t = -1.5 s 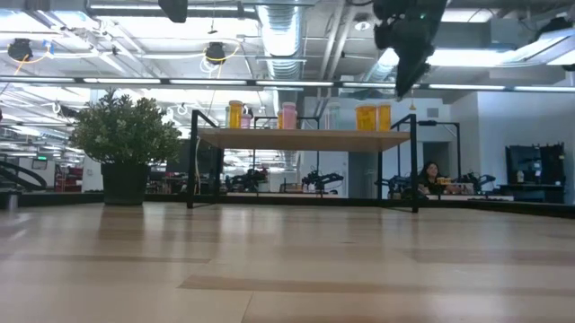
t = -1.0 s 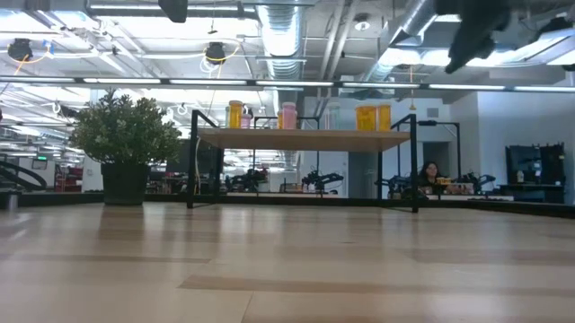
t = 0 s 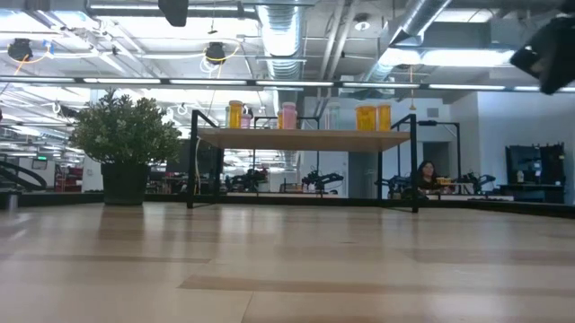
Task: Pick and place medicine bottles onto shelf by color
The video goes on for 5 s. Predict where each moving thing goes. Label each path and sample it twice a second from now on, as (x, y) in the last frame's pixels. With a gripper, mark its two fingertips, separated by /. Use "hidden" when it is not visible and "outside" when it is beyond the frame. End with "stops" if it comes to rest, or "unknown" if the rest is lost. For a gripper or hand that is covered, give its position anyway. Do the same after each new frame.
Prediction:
robot's right gripper: outside/(539, 93) outside outside outside outside outside outside outside outside (469, 80)/(455, 92) (339, 42)/(339, 50)

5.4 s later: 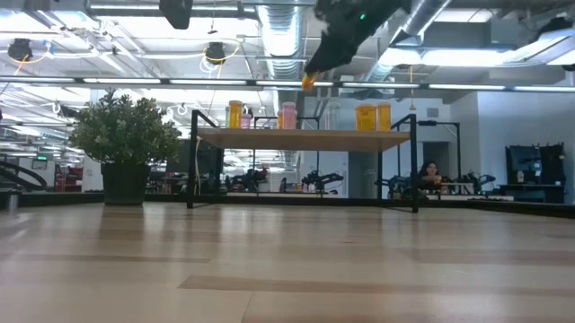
small orange medicine bottle: (310, 80) (308, 111) (312, 119) stops
pale green medicine bottle: (332, 117) (335, 117) (343, 118) stops
robot's left gripper: outside outside outside outside outside outside outside outside outside outside (167, 9)/outside
robot's right gripper: (307, 70)/(309, 73) (302, 106)/(304, 108) (308, 118)/(309, 120) (305, 114)/(308, 117) (308, 85)/(311, 91) outside/(328, 8) outside outside outside/(423, 10) outside/(458, 5) (488, 10)/(469, 28)

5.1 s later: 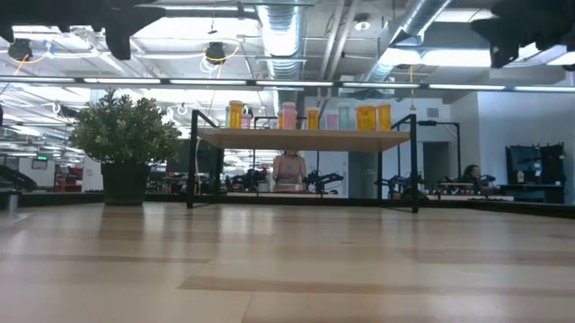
robot's left gripper: (168, 12)/outside (161, 28)/(156, 15) (153, 38)/(146, 26) (149, 63)/(149, 62) (143, 66)/(143, 66) (154, 80)/(154, 80) stops
robot's right gripper: (489, 13)/(470, 30) (477, 47)/(459, 63) (473, 65)/(458, 80) (460, 88)/(454, 94) (450, 92)/(449, 93) stops

